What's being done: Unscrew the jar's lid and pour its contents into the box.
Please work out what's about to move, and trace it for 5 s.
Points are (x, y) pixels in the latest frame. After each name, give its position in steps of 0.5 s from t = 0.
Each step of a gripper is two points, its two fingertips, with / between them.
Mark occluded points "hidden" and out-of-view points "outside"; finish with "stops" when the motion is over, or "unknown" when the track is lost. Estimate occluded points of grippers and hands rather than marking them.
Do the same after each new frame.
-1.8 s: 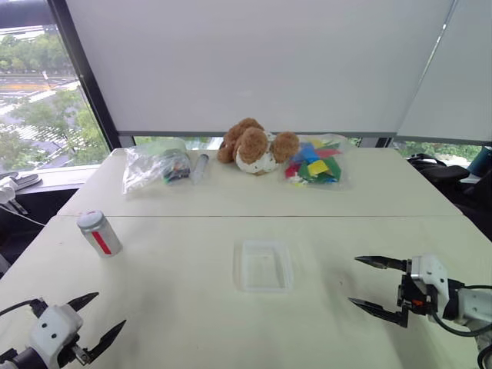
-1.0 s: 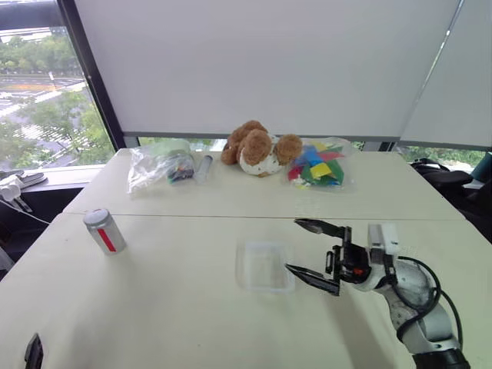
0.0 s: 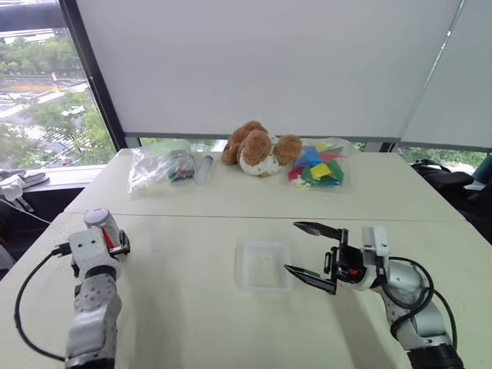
silver metal jar: (103, 233) (103, 233) (110, 221) (170, 238) (220, 254) (233, 260) (243, 269) (250, 273) (244, 261) (238, 249) (241, 251)
grey lid with red mark: (95, 218) (95, 218) (100, 205) (165, 217) (220, 232) (234, 238) (245, 249) (251, 253) (244, 239) (236, 226) (240, 229)
left gripper: (81, 234)/(122, 230) (83, 226)/(122, 221) (91, 216)/(124, 212) (166, 227)/(183, 238) (225, 239)/(233, 260) (238, 244)/(246, 268) (250, 252)/(256, 282) (257, 254)/(263, 286) (249, 243)/(257, 271) (240, 232)/(251, 256) (243, 234)/(254, 259)
right gripper: (293, 224)/(283, 265) (292, 222)/(281, 263) (292, 219)/(280, 258) (260, 212)/(251, 251) (227, 210)/(218, 248) (223, 219)/(217, 254) (230, 236)/(238, 269) (234, 241)/(248, 274) (229, 223)/(232, 258) (223, 204)/(215, 241) (222, 208)/(218, 244)

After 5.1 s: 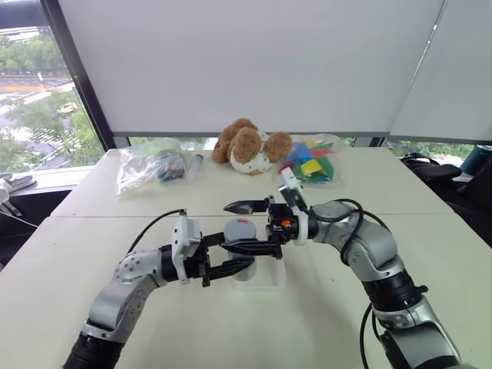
silver metal jar: (241, 251) (241, 255) (241, 256) (241, 257) (240, 259) (239, 260) (238, 260) (232, 257) (225, 245) (220, 227) (228, 222)
grey lid with red mark: (240, 230) (240, 234) (241, 236) (240, 236) (239, 237) (239, 239) (238, 237) (300, 223) (341, 238) (350, 256) (351, 259)
left gripper: (244, 234)/(254, 260) (244, 238)/(254, 264) (244, 240)/(254, 266) (244, 240)/(254, 266) (244, 242)/(253, 267) (244, 244)/(253, 269) (242, 244)/(251, 268) (236, 243)/(245, 266) (229, 232)/(238, 253) (225, 216)/(232, 234) (227, 222)/(237, 218)
right gripper: (223, 209)/(219, 244) (248, 212)/(247, 247) (225, 216)/(222, 254) (221, 214)/(218, 250) (234, 215)/(232, 251) (230, 218)/(230, 253) (222, 223)/(221, 249) (289, 210)/(284, 229) (334, 226)/(325, 239) (351, 233)/(340, 255) (342, 234)/(331, 266)

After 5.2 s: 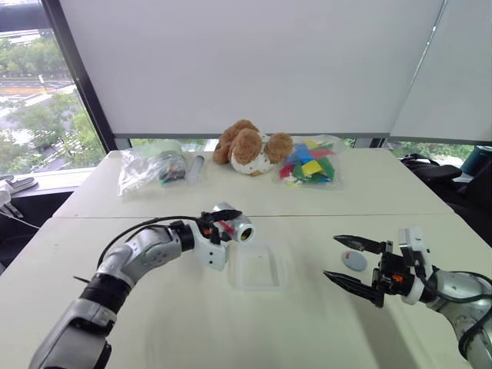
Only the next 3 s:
silver metal jar: (234, 223) (241, 210) (239, 205) (195, 207) (120, 240) (110, 250) (111, 251)
left gripper: (230, 231)/(242, 212) (250, 208)/(254, 211) (247, 205)/(248, 206) (201, 208)/(198, 192) (105, 232)/(133, 233) (92, 245)/(122, 243) (90, 254)/(124, 252)
right gripper: (333, 238)/(323, 271) (325, 237)/(314, 269) (319, 236)/(307, 267) (306, 233)/(297, 268) (285, 228)/(278, 271) (285, 230)/(279, 273) (292, 230)/(286, 272)

